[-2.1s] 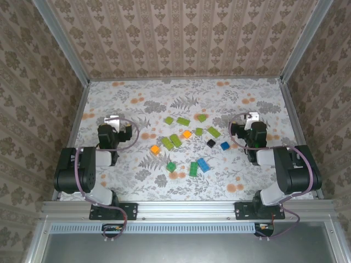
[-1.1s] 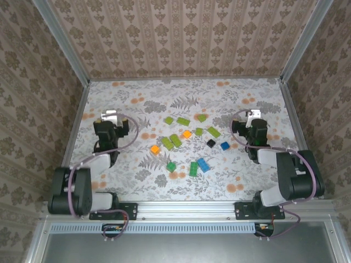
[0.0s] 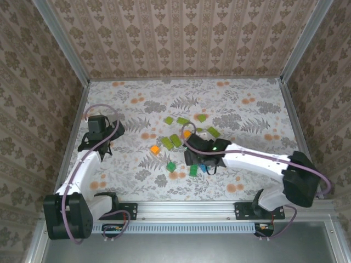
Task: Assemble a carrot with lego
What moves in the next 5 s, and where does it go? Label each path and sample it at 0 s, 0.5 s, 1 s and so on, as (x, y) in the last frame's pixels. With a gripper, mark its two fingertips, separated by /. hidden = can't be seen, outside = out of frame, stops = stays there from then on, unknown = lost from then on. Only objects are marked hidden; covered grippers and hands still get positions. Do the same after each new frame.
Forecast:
robot's right gripper: (191, 156)/(207, 154) (188, 168)/(202, 166) (187, 172)/(199, 172) (188, 169)/(198, 170) (190, 169)/(197, 169) (184, 162)/(189, 160) (178, 165)/(182, 160) (173, 167)/(176, 162) stops

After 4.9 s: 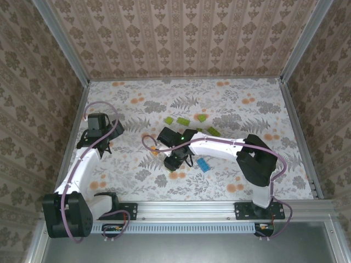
small dark green lego brick: (171, 167) hidden hidden hidden hidden hidden hidden hidden hidden hidden (177, 174)
robot's right gripper: (171, 166)/(174, 162) (171, 166)/(174, 162) (172, 167)/(175, 163) (171, 167)/(174, 163) (171, 168)/(174, 164) (171, 168)/(174, 164) (171, 168)/(174, 163) (180, 159)/(184, 155) (180, 160)/(186, 155) (179, 160)/(188, 154) (177, 156)/(189, 153)

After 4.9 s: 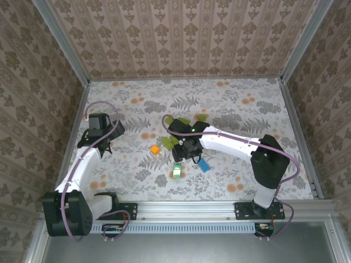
long dark green lego brick: (177, 170) (177, 171) (178, 173) (178, 173) (180, 173) hidden (175, 152) (172, 156) stops
small dark green lego brick: (177, 174) (177, 174) (178, 176) (178, 176) (180, 176) hidden hidden hidden hidden hidden (173, 161)
robot's right gripper: (179, 158)/(190, 154) (175, 163)/(189, 162) (172, 166)/(185, 166) (173, 169)/(183, 168) (177, 171)/(183, 170) (175, 161)/(181, 159) (178, 159)/(182, 155) (171, 160)/(176, 156) (170, 163)/(176, 157) (169, 165)/(179, 155) (191, 153)/(206, 145)

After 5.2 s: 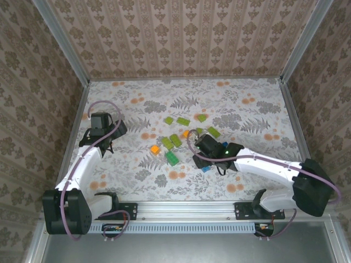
long light blue lego brick: (203, 165) (203, 165) hidden hidden hidden (175, 157) stops
robot's right gripper: (198, 158)/(212, 151) (199, 167)/(210, 161) (200, 166)/(207, 162) (198, 161)/(204, 158) (177, 155)/(183, 152) (172, 158)/(178, 154) (171, 157)/(177, 153) stops

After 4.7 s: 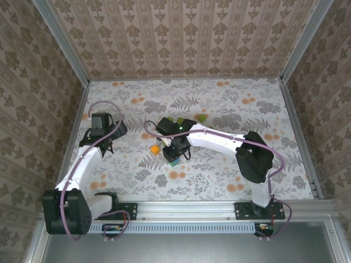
long dark green lego brick: (172, 158) (172, 159) (173, 160) (174, 160) (177, 162) (180, 163) hidden hidden hidden (179, 163) (179, 163)
small dark green lego brick: (173, 161) (173, 162) (174, 162) (176, 163) (178, 165) (181, 166) hidden hidden hidden (181, 166) (181, 166)
long light blue lego brick: (173, 157) (172, 157) (173, 158) (174, 159) (177, 160) (180, 161) hidden hidden hidden (180, 162) (180, 162)
robot's right gripper: (170, 158)/(175, 154) (170, 159)/(174, 155) (170, 160)/(175, 156) (171, 161)/(175, 157) (174, 162)/(179, 159) (177, 163)/(182, 160) (178, 168)/(188, 160) (186, 151)/(198, 145) (203, 146)/(216, 142) (204, 146)/(216, 142) (206, 147)/(215, 144)

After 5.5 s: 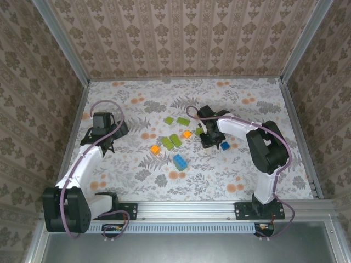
robot's right gripper: (207, 145)/(213, 143) (196, 150)/(202, 147) (182, 157)/(187, 154) (180, 161)/(185, 157) (179, 162)/(185, 158) (179, 163)/(184, 159) (179, 163)/(184, 159) (179, 164)/(184, 160) (179, 165)/(184, 161) (179, 163)/(183, 159) (177, 162)/(182, 157)

